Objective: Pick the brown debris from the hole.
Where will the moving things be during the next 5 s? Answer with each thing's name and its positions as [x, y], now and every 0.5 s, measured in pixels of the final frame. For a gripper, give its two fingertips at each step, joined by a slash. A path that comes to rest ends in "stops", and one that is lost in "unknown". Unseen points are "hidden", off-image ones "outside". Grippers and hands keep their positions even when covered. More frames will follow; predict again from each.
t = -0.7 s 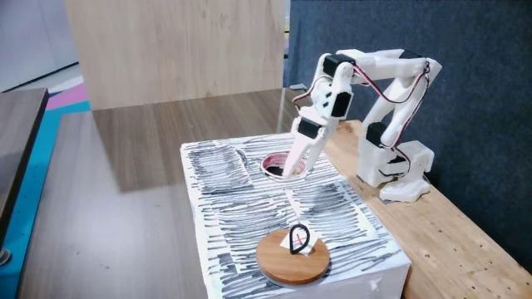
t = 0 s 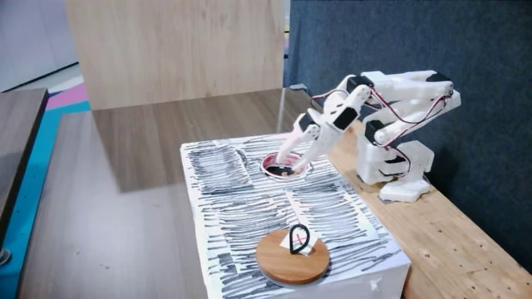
brown debris piece: [288, 175] [288, 175] [288, 175] [288, 175] [288, 175] [288, 175] [288, 175] [288, 175] [290, 176] [288, 171] [276, 149]
gripper: [287, 167]/[279, 162] [266, 124]/[259, 116] [283, 153]/[275, 150] [294, 158]/[285, 156] [291, 172]/[283, 171] [293, 177]/[285, 176] [296, 181]/[288, 180] [296, 181]/[288, 180] [295, 184]/[289, 183] [295, 183]/[293, 183] [275, 159]/[273, 158]

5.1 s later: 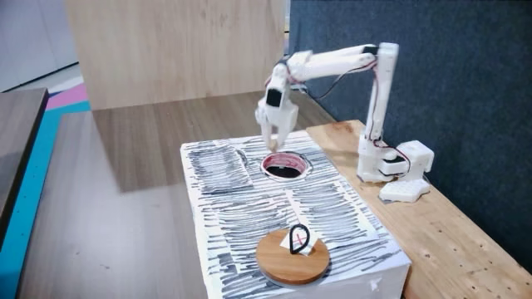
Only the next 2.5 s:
brown debris piece: [274, 145] [287, 150] [301, 155] [304, 161] [281, 198] [256, 186]
gripper: [269, 147]/[267, 146] [277, 141]/[275, 140] [299, 163]/[298, 163] [305, 175]/[304, 175] [293, 165]/[278, 166] [293, 165]/[269, 167]

